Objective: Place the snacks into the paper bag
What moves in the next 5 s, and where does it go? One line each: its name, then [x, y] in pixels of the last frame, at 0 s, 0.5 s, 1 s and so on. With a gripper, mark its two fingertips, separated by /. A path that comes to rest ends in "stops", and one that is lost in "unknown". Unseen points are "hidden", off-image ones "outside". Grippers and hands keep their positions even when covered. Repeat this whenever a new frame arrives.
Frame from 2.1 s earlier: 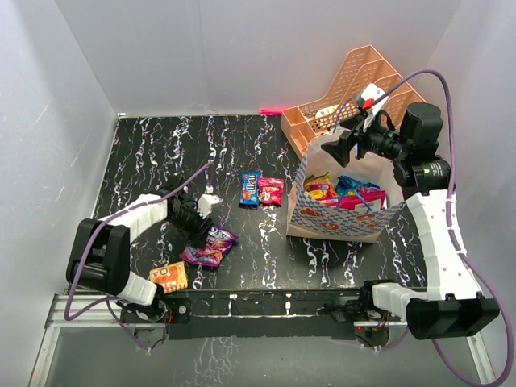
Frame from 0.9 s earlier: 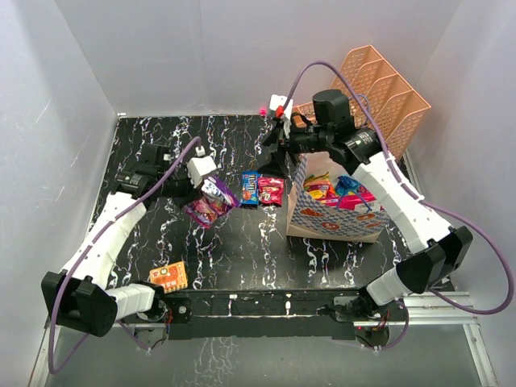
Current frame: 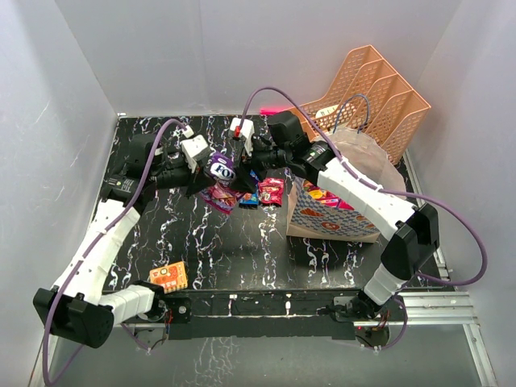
purple candy bag: [223, 183] [224, 185] [242, 170] [291, 139] [321, 144] [345, 156] [344, 170] [336, 178] [335, 188] stops
robot's left gripper: [217, 183]/[217, 183] [216, 183]/[217, 185] [191, 167]/[205, 184] [181, 168]/[201, 183] [178, 170]/[198, 181] [178, 172]/[199, 184] [178, 172]/[199, 184] [178, 174]/[199, 187] [180, 175]/[200, 187] [206, 183]/[226, 195] [224, 185]/[244, 196]
robot's right gripper: [230, 186]/[236, 166] [231, 182]/[233, 177] [250, 170]/[251, 166] [307, 134]/[309, 131] [345, 143]/[349, 140] [355, 157]/[358, 154] [349, 167]/[352, 163] [342, 176]/[353, 162] [339, 166]/[356, 146] [322, 143]/[342, 125] [320, 142]/[340, 124]

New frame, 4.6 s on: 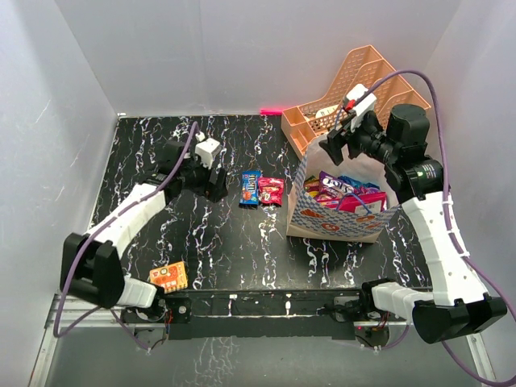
blue M&M's packet: [251, 189] [251, 187] [251, 186] [249, 187] [243, 186] [238, 172] [238, 164] [241, 166] [244, 169] [246, 167] [250, 160]
robot's left gripper: [208, 182]/[228, 194] [228, 184]/[248, 195] [241, 181]/[258, 190] [242, 186]/[256, 193] [240, 187]/[248, 192] [234, 170]/[241, 176] [236, 160]/[241, 168] [241, 167]/[245, 174] [241, 168]/[246, 175] [241, 168]/[246, 176] [234, 162]/[245, 181]
robot's right gripper: [321, 141]/[340, 122] [320, 143]/[340, 124] [320, 146]/[339, 127] [318, 150]/[337, 131] [319, 150]/[338, 130] [316, 149]/[335, 129] [289, 128]/[304, 112] [254, 143]/[264, 132] [250, 154]/[257, 148] [251, 156]/[251, 155] [257, 150]/[257, 150]

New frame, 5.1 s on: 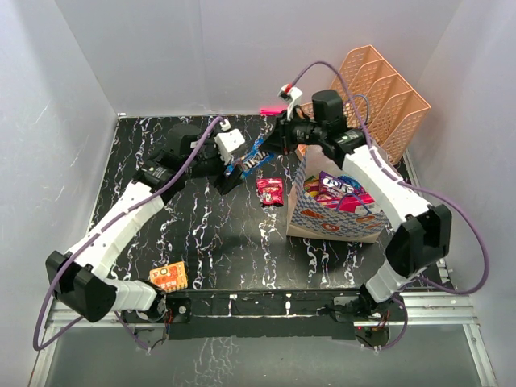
blue M&M's packet: [251, 159] [308, 137] [338, 154] [342, 176] [340, 188] stops
robot's left gripper: [232, 161]/[244, 181] [220, 160]/[235, 182] [219, 161]/[235, 183] [220, 162]/[235, 184] [226, 167]/[241, 187] [236, 178]/[253, 189] [251, 189]/[266, 194] [262, 197]/[270, 198] [262, 200]/[269, 201] [265, 201]/[267, 202] [263, 201]/[263, 201]
robot's right gripper: [261, 146]/[261, 146] [328, 119]/[328, 119] [359, 147]/[360, 147] [351, 160]/[352, 159] [346, 162]/[365, 153] [338, 147]/[357, 135] [334, 149]/[353, 136] [333, 150]/[351, 136] [332, 152]/[350, 138] stops

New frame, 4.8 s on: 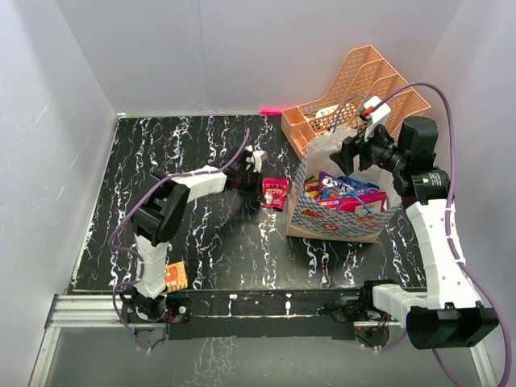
small red snack packet: [274, 193] [271, 183] [264, 171] [259, 161] [259, 162] [260, 162] [272, 153] [328, 127] [347, 151] [353, 168] [352, 177]
robot's left gripper: [265, 202]/[265, 202] [262, 191]/[262, 191] [247, 180]/[247, 180] [244, 168]/[244, 168] [244, 167]/[244, 167] [244, 167]/[244, 167] [233, 157]/[242, 170] [199, 150]/[218, 166] [162, 143]/[190, 154] [165, 149]/[192, 160] [166, 153]/[193, 163]
robot's right gripper: [331, 154]/[349, 141] [331, 153]/[348, 140] [324, 141]/[340, 125] [287, 144]/[298, 127] [265, 153]/[272, 143] [263, 151]/[264, 151] [275, 144]/[276, 144] [337, 121]/[338, 120] [356, 145]/[357, 145] [357, 159]/[358, 158] [357, 165]/[358, 164]

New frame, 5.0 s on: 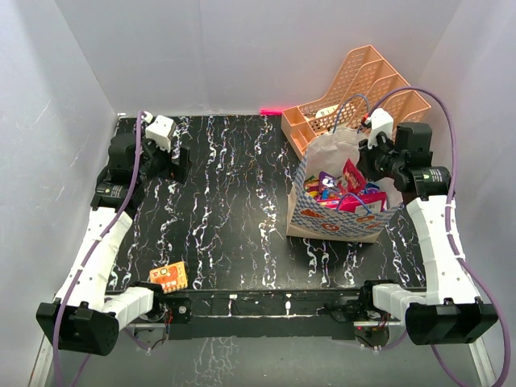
small red snack packet: [352, 177] [346, 186] stops
robot's left gripper: [166, 153]/[193, 163] [166, 152]/[193, 163] [154, 151]/[184, 158] [151, 149]/[181, 154] [141, 149]/[172, 154] [136, 139]/[168, 143] [125, 133]/[159, 134] [129, 140]/[162, 141] [129, 144]/[162, 145] [130, 146]/[163, 147] [123, 144]/[157, 145]
robot's right gripper: [357, 165]/[359, 164] [353, 168]/[372, 160] [345, 158]/[368, 147] [342, 147]/[370, 136] [354, 144]/[386, 136] [351, 132]/[382, 122] [350, 135]/[381, 125] [352, 134]/[385, 125] [354, 137]/[387, 127] [355, 140]/[389, 131] [362, 139]/[398, 131]

